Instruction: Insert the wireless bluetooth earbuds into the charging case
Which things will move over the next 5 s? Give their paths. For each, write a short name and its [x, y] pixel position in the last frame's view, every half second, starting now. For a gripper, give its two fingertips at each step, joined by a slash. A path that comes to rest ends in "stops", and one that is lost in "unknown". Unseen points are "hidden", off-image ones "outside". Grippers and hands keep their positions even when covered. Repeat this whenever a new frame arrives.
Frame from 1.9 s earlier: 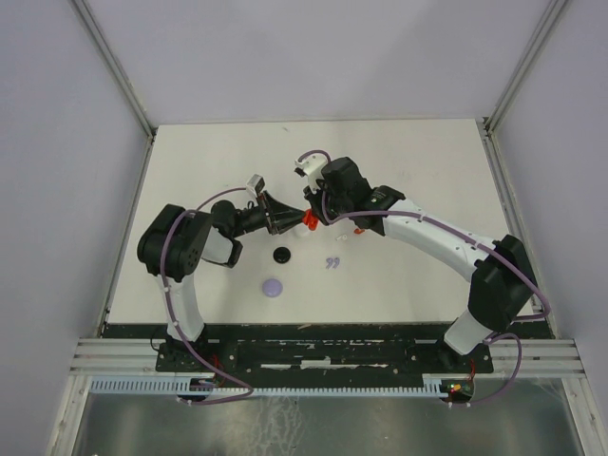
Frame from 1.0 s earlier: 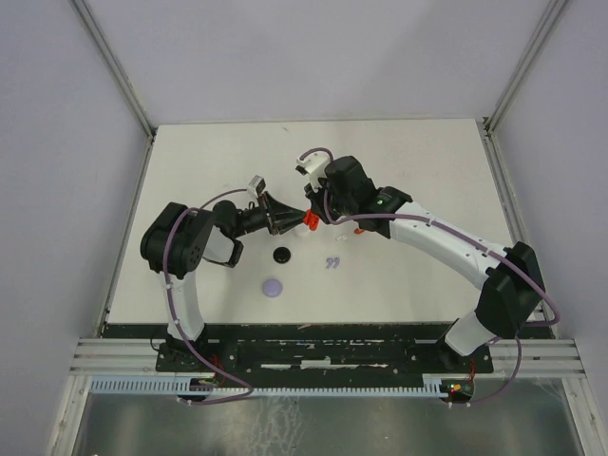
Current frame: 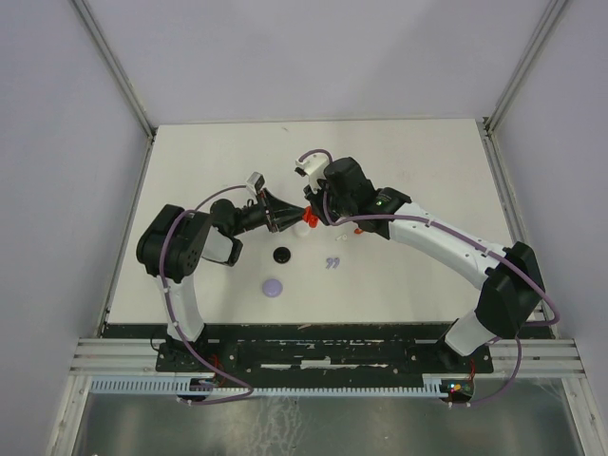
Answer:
robot's right gripper: [313, 211]/[314, 209] [313, 211]/[315, 209] [312, 213]/[316, 210] [310, 218]/[317, 211] [312, 211]/[328, 198] [330, 207]/[362, 193] [334, 210]/[367, 198] [330, 217]/[360, 204] [329, 216]/[360, 203] [327, 218]/[357, 204] [323, 220]/[353, 206]

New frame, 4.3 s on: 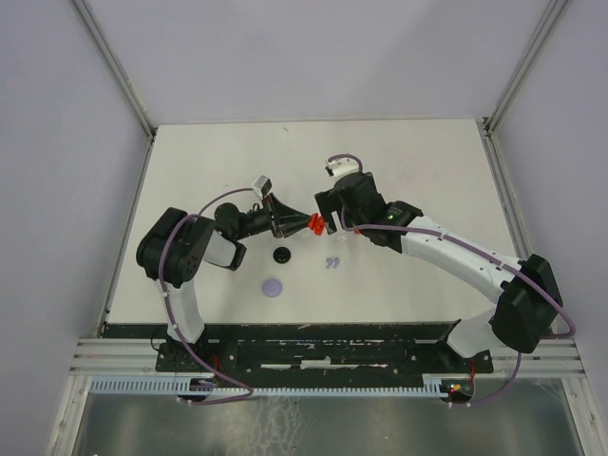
robot's right gripper: [328, 217]/[359, 204] [323, 220]/[353, 206] [323, 220]/[353, 206] [321, 219]/[350, 204] [340, 196]/[372, 185] [349, 183]/[384, 174] [361, 194]/[395, 186] [381, 211]/[413, 205] [366, 227]/[391, 220] [350, 228]/[368, 219] [348, 229]/[366, 220]

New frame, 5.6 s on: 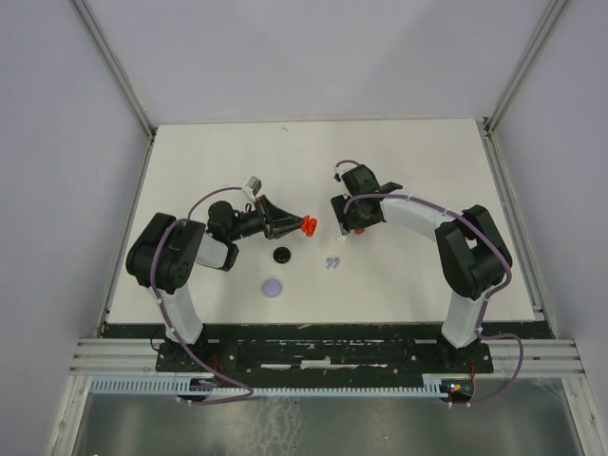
robot's right gripper: [344, 231]/[362, 225] [347, 235]/[365, 230] [349, 233]/[368, 229] [346, 232]/[364, 227] [344, 232]/[362, 227] [344, 236]/[361, 231] [342, 244]/[359, 239] [348, 242]/[363, 237] [346, 238]/[359, 233] [348, 234]/[359, 231] [350, 233]/[358, 231]

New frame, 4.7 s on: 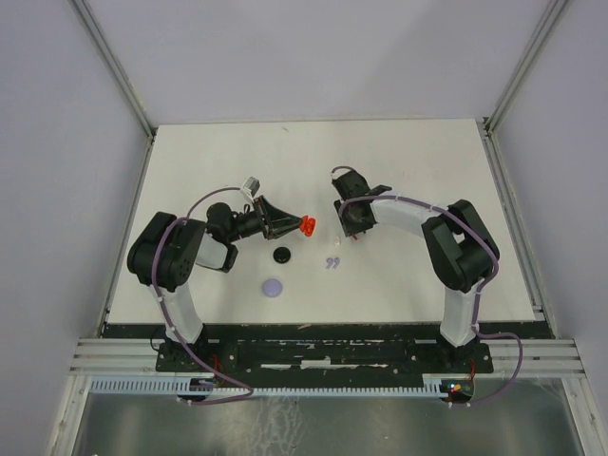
second red earbud: [355, 237] [355, 237] [355, 237] hidden hidden [329, 207] [327, 210] [324, 214] stops
robot's right gripper: [349, 233]/[358, 230] [352, 234]/[358, 231] [352, 233]/[358, 231] [353, 232]/[356, 231] [350, 196]/[352, 195] [332, 205]/[334, 203] [322, 212]/[324, 210] [321, 218]/[323, 216] stops

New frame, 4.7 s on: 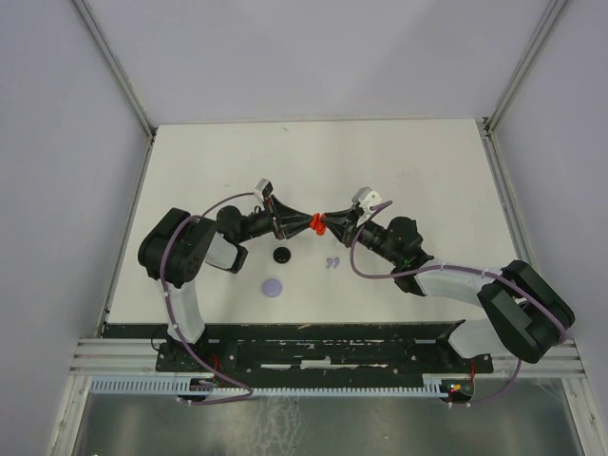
robot's right gripper: [321, 219]/[322, 216] [321, 219]/[323, 217] [322, 218]/[324, 216] [324, 219]/[326, 217] [326, 220]/[328, 218] [325, 224]/[331, 217] [341, 207]/[355, 198] [345, 224]/[365, 216] [336, 232]/[356, 224] [332, 229]/[352, 221] [334, 223]/[354, 215]

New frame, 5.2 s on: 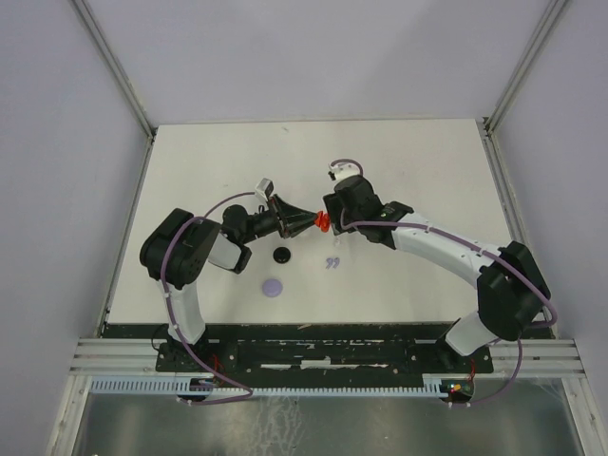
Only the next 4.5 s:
red charging case: [322, 221] [323, 214] [324, 211] [331, 214] [332, 213] [329, 212] [331, 213] [333, 214] [333, 211] [323, 194]
first red earbud: [326, 219] [327, 211] [328, 208] [335, 212] [336, 210] [333, 209] [334, 211] hidden hidden hidden
second red earbud: [325, 225] [326, 219] [328, 216] [334, 219] [335, 217] [333, 217] hidden hidden hidden hidden
robot's left gripper: [318, 219]/[318, 216] [317, 212]/[317, 209] [319, 210]/[318, 206] [327, 212]/[327, 209] [326, 211]/[325, 208] [325, 211]/[323, 207] [327, 214]/[326, 210] [327, 216]/[326, 212] [327, 217]/[326, 213] [317, 199]/[317, 195]
robot's right gripper: [335, 221]/[356, 214] [345, 231]/[365, 224] [332, 228]/[353, 218] [354, 218]/[386, 212] [353, 222]/[385, 214] [334, 234]/[362, 222] [328, 225]/[357, 213] [334, 220]/[364, 209] [342, 216]/[373, 206] [354, 213]/[386, 206]

